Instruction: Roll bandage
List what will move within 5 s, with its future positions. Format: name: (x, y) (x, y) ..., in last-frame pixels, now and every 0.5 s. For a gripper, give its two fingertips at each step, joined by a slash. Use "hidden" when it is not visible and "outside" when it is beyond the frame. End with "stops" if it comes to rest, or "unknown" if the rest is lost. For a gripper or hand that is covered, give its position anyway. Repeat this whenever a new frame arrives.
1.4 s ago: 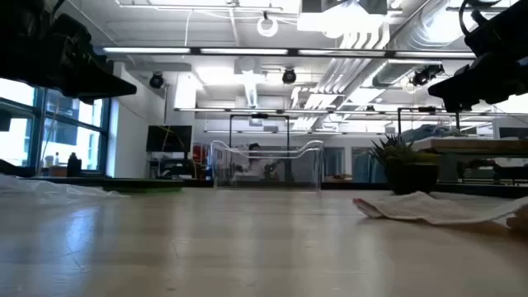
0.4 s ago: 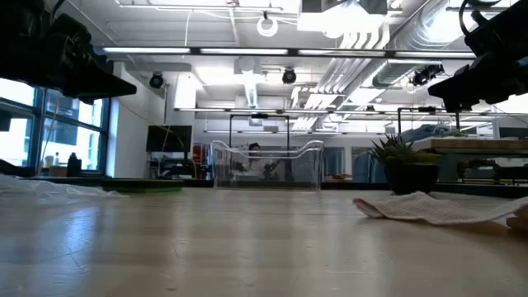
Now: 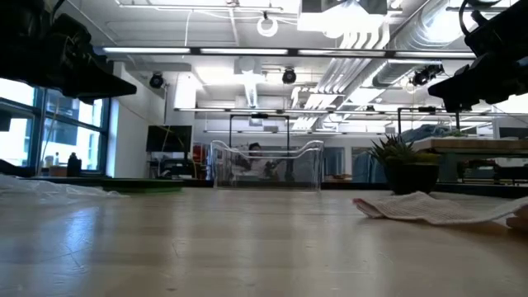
robot's left gripper: (137, 90)/(137, 90) (137, 90)/(137, 90) (137, 90)/(137, 90) (137, 90)/(137, 90) (137, 90)/(137, 90) (140, 52)/(140, 52) outside (247, 49)/(248, 34) (330, 50)/(331, 36) (461, 149)/(461, 148) (405, 214)/(405, 214)
robot's right gripper: (429, 92)/(429, 92) (429, 92)/(429, 92) (429, 92)/(429, 92) outside outside outside (415, 7)/(415, 7) outside outside outside outside

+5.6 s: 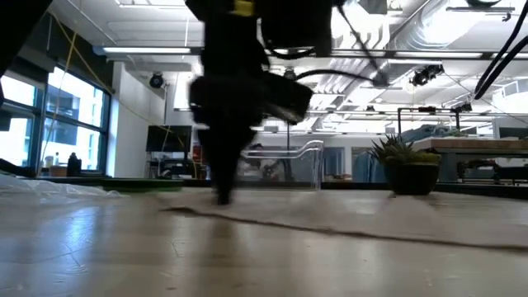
beige elastic bandage: (371, 219) (346, 217) (348, 217) (294, 211) (280, 211) (280, 211) (281, 211) stops
clear plastic bag: (41, 187) (41, 187) (41, 187) (40, 187) (35, 188) (35, 188) (42, 187) (78, 180) (111, 171) (111, 178) (111, 178)
robot's left gripper: (223, 199)/(223, 199) (196, 128)/(196, 128) (288, 212)/(288, 212) (178, 215)/(178, 215) (193, 160)/(193, 160) (108, 153)/(108, 153) outside (88, 196)/(88, 196) (126, 123)/(126, 123) (256, 137)/(256, 137) (309, 192)/(309, 192)

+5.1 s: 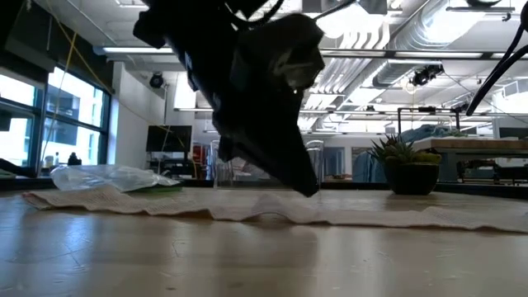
robot's left gripper: (317, 189)/(317, 189) (339, 212)/(339, 212) (329, 219)/(329, 219) (331, 217)/(331, 217) (332, 217)/(332, 217) (333, 217)/(333, 217) (339, 197)/(339, 197) (430, 122)/(444, 110) outside (526, 177)/outside (512, 198)/(512, 198)

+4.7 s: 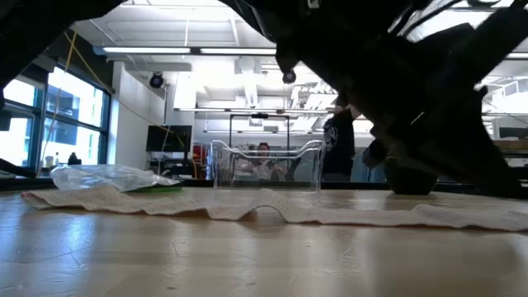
robot's left gripper: (514, 186)/(515, 186) (503, 203)/(503, 203) (476, 217)/(476, 217) (474, 219)/(474, 219) (474, 219)/(474, 219) (471, 218)/(471, 218) (476, 216)/(476, 216) stops

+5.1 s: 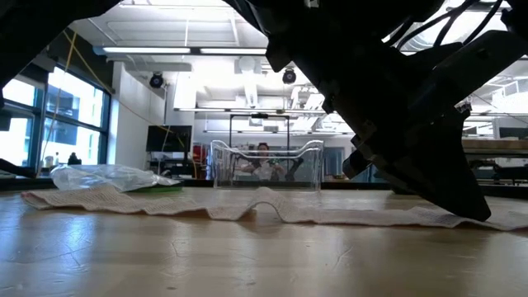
beige elastic bandage: (283, 209) (283, 209) (283, 209) (283, 209) (283, 209) (284, 208) (287, 207) (290, 205) (294, 204) (297, 203) (298, 203)
robot's left gripper: (477, 215)/(477, 215) (480, 216)/(480, 216) (480, 216)/(480, 216) (482, 213)/(482, 213) (472, 219)/(472, 219) (465, 222)/(465, 222) (429, 220)/(429, 220) (375, 213)/(375, 213) (400, 206)/(400, 206) (367, 208)/(367, 208) (335, 183)/(335, 183)

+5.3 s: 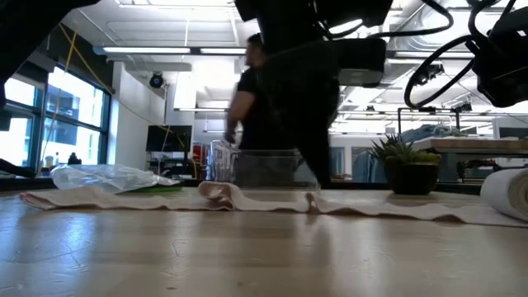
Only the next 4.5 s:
robot's left gripper: (322, 180)/(322, 180) (263, 123)/(263, 123) (89, 176)/(89, 176) (76, 186)/(76, 186) (37, 201)/(37, 201) (15, 203)/(15, 203) outside outside outside outside

